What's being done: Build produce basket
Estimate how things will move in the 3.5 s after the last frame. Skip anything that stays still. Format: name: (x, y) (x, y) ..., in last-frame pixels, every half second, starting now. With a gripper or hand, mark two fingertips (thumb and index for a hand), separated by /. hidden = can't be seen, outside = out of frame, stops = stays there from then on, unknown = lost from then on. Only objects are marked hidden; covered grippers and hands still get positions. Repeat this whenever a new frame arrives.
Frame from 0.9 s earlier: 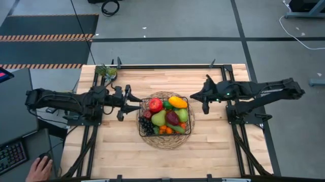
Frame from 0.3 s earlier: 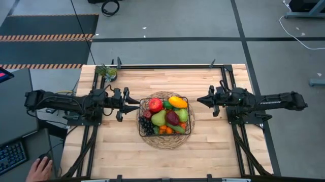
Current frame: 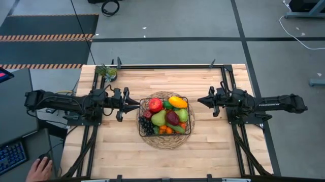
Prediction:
human hand: (39, 159)/(46, 157) (38, 161)/(45, 159) (37, 161)/(44, 160) (29, 164)/(37, 164) (27, 166)/(34, 166) stops
robot's left gripper: (141, 104)/(140, 107) (141, 105)/(140, 107) (140, 107)/(140, 108) (138, 107)/(138, 107) (126, 103)/(126, 103) (128, 106)/(128, 106) stops

